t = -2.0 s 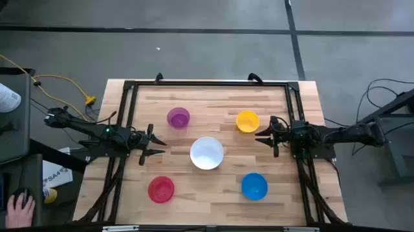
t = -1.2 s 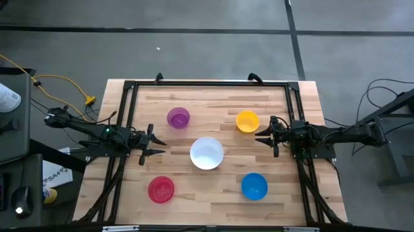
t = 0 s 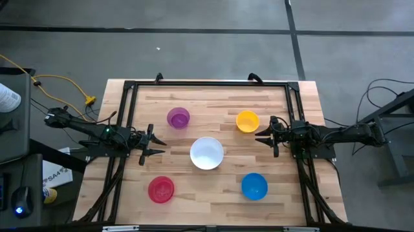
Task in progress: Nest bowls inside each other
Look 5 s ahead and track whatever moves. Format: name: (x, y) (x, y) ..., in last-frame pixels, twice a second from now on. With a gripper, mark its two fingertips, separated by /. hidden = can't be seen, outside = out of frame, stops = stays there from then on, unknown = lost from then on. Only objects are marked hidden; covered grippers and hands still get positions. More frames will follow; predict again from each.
robot's right gripper: (255, 139)/(255, 135) (255, 139)/(255, 135) (255, 139)/(255, 135) (255, 137)/(255, 134) (257, 133)/(256, 129) (254, 129)/(254, 125) (249, 131)/(249, 127) (251, 131)/(252, 127) (254, 134)/(254, 130) stops

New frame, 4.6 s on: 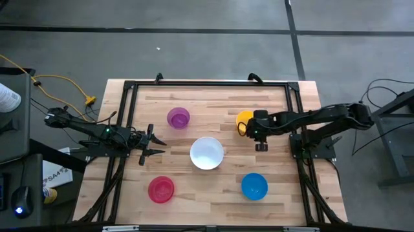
yellow bowl: (248, 121) (248, 121) (248, 121) (248, 121) (248, 121) (248, 120) (244, 120) (231, 127) (221, 136) (214, 143) (209, 148)
robot's right gripper: (251, 135)/(251, 131) (252, 134)/(251, 131) (250, 135)/(249, 131) (248, 135)/(247, 131) (248, 133)/(248, 133) (248, 133)/(248, 133) (245, 132)/(245, 132) (234, 140)/(234, 140) (224, 149)/(224, 149) (218, 158)/(218, 158) (214, 161)/(214, 161)

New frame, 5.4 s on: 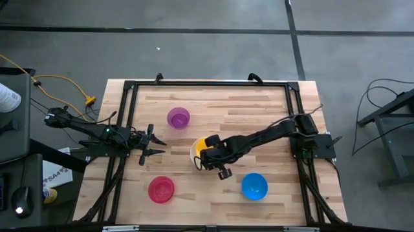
robot's right gripper: (212, 160)/(212, 160) (212, 162)/(211, 162) (212, 164)/(211, 163) (211, 165)/(210, 162) (210, 162)/(209, 158) (218, 168)/(217, 163) (225, 176)/(226, 172) (235, 182)/(237, 179) (240, 186)/(243, 184) (239, 190)/(242, 188) (241, 190)/(244, 187)

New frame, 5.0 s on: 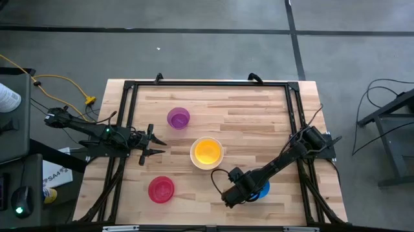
blue bowl: (256, 186) (257, 186) (257, 185) (257, 184) (256, 180) (254, 179) (252, 176) (246, 172) (236, 165) (225, 159) (219, 152)
robot's right gripper: (241, 190)/(244, 187) (244, 187)/(247, 184) (244, 189)/(247, 186) (244, 188)/(247, 186) (246, 187)/(246, 187) (246, 187)/(246, 187) (244, 185)/(244, 185) (240, 181)/(240, 181) (233, 176)/(233, 176) (226, 171)/(226, 171) (222, 164)/(222, 164)

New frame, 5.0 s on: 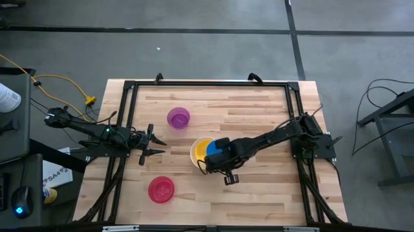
blue bowl: (219, 152) (211, 153) (208, 152) stops
robot's right gripper: (222, 164)/(222, 164) (216, 164)/(216, 164) (215, 162)/(215, 162) (212, 162)/(212, 162) (212, 162)/(212, 162) (212, 162)/(212, 161) (211, 163)/(210, 161) (214, 156)/(213, 152) (228, 154)/(228, 150) (247, 152)/(248, 148) (257, 151)/(258, 147)

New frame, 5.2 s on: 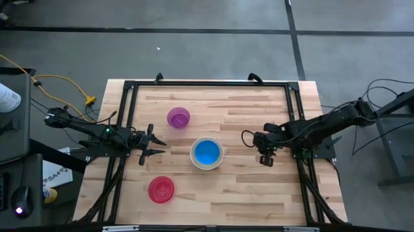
robot's right gripper: (258, 151)/(258, 147) (255, 152)/(255, 148) (263, 156)/(263, 153) (260, 157)/(260, 153) (250, 158)/(250, 155) (243, 159)/(243, 155) stops

